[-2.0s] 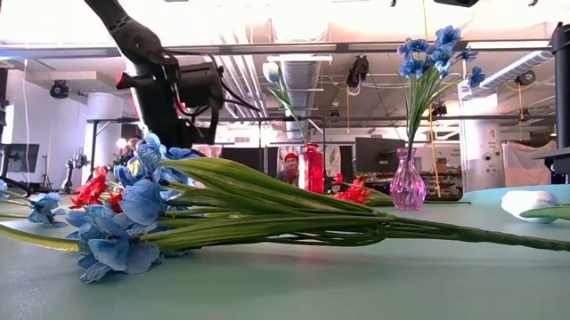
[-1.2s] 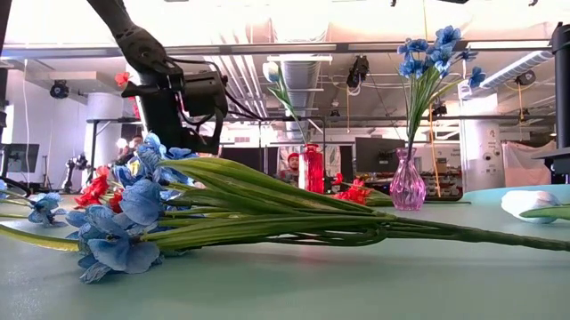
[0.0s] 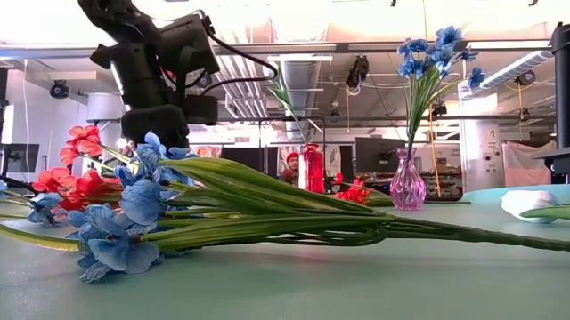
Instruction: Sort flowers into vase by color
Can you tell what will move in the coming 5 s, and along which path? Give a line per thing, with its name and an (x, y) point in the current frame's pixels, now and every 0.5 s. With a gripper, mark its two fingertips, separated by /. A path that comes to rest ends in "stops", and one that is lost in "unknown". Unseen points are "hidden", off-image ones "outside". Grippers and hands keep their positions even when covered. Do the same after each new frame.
red flower bunch: (107, 180) (105, 190) (105, 190) (105, 190) (105, 190) (105, 190) (105, 190) (103, 190) (100, 191) (101, 190) (108, 171)
robot's left gripper: (185, 196)/(185, 196) (188, 184)/(188, 183) (180, 91)/(178, 82) (162, 39)/(158, 26) (159, 29)/(157, 16) (160, 29)/(160, 17) (158, 24)/(157, 13) (159, 23)/(158, 11) (159, 23)/(159, 12) (160, 24)/(159, 13) outside
robot's right gripper: outside outside (267, 7)/(274, 20) (247, 36)/(251, 46) (213, 84)/(218, 88) (187, 146)/(193, 142) (194, 201)/(199, 197) (188, 204)/(189, 204) (184, 208)/(185, 208) (171, 211)/(179, 210) (180, 202)/(181, 202)

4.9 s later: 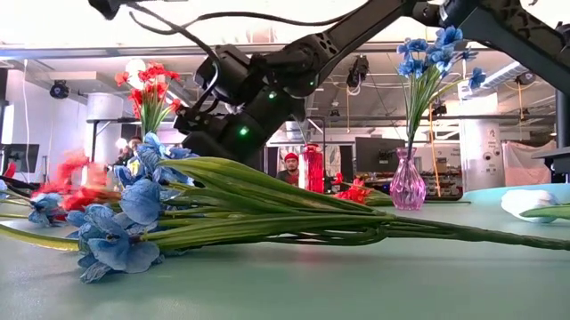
red flower bunch: (102, 188) (132, 105) (240, 7) (256, 12) (255, 16) (236, 18) (201, 17) (157, 23) (157, 44) (155, 59) (154, 68)
robot's left gripper: outside outside outside outside outside outside outside (160, 23)/(160, 23) (174, 70)/(174, 70) (165, 75)/(165, 75) (165, 85)/(165, 85)
robot's right gripper: (178, 212)/(179, 212) (212, 122)/(212, 123) (247, 16)/(247, 16) outside outside outside outside outside outside/(239, 1) outside/(238, 4) outside/(238, 5)

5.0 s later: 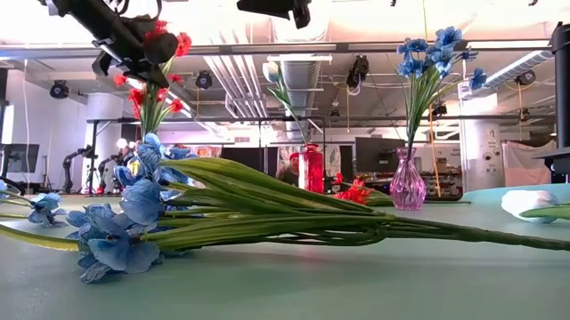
red flower bunch: (154, 68) (151, 79) (149, 91) (151, 97) stops
robot's left gripper: (165, 85)/(165, 85) (152, 82)/(164, 79) (142, 92)/(159, 86) (115, 109)/(131, 102) (91, 85)/(108, 76) (73, 64)/(86, 48) (103, 39)/(108, 17) (132, 12)/outside (142, 29)/(141, 3) stops
robot's right gripper: outside/(238, 5) outside/(239, 6) outside/(239, 9) outside/(240, 13) (236, 6)/(244, 20) outside/(280, 8) outside outside outside outside outside

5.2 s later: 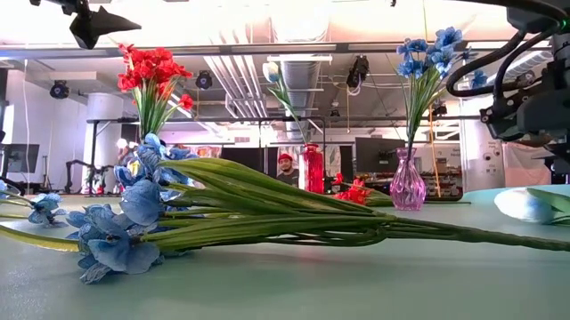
white tulip: (536, 206) (424, 114) (312, 23) (291, 19) (310, 30) (313, 36) (313, 41) (314, 53) (316, 66) (317, 80) (319, 94)
robot's right gripper: outside (515, 121)/(515, 122) outside outside (312, 20)/(313, 20) (312, 30)/(312, 30) (312, 35)/(312, 36) (309, 47)/(310, 47) (312, 57)/(314, 58) (308, 61)/(320, 65) (304, 48)/(322, 54)

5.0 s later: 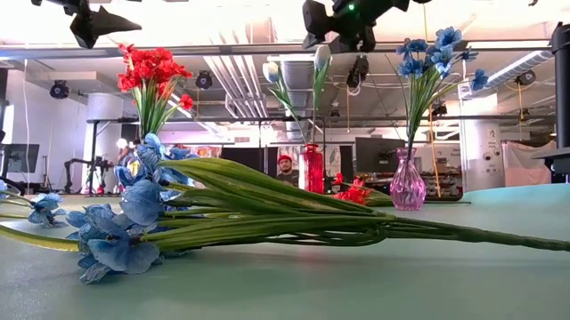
blue flower bunch: (233, 213) (233, 213) (233, 213) (233, 213) (233, 213) (233, 213) (233, 213) (234, 214) (241, 199) (260, 125) (304, 74)
robot's left gripper: (143, 28)/(143, 4) (154, 38)/(156, 16) (161, 40)/(163, 19) (161, 40)/(163, 19) (161, 38)/(164, 16) (162, 37)/(164, 15) (162, 37)/(165, 16) (163, 39)/(165, 18) (168, 47)/(171, 27) (172, 53)/(176, 34) (174, 50)/(178, 31)
robot's right gripper: (304, 48)/(322, 54) (298, 17)/(316, 22) outside/(295, 6) outside outside outside outside/(470, 5) (336, 168)/(360, 182) (317, 234)/(333, 230) (276, 115)/(277, 115) outside

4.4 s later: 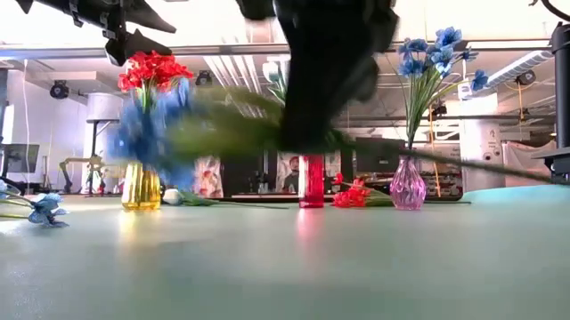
blue flower bunch: (251, 135) (295, 84) (339, 34) (363, 18) (375, 27) (373, 36) (377, 61) (386, 64) (382, 70) (379, 70) (377, 42)
robot's left gripper: (172, 53)/(175, 34) (173, 52)/(177, 33) (177, 54)/(181, 35) (181, 62)/(186, 44) (187, 69)/(192, 52) (190, 64)/(195, 48) (190, 65)/(195, 48) (190, 65)/(195, 48) (190, 64)/(195, 48) (190, 64)/(195, 48) (210, 10)/outside
robot's right gripper: (293, 147)/(294, 148) (241, 8)/(241, 9) outside (365, 32)/(366, 32) (374, 42)/(374, 42) (368, 50)/(368, 50) (377, 61)/(377, 62) (379, 79)/(380, 79) (378, 84)/(378, 85) (377, 84)/(378, 85) (371, 43)/(372, 44)

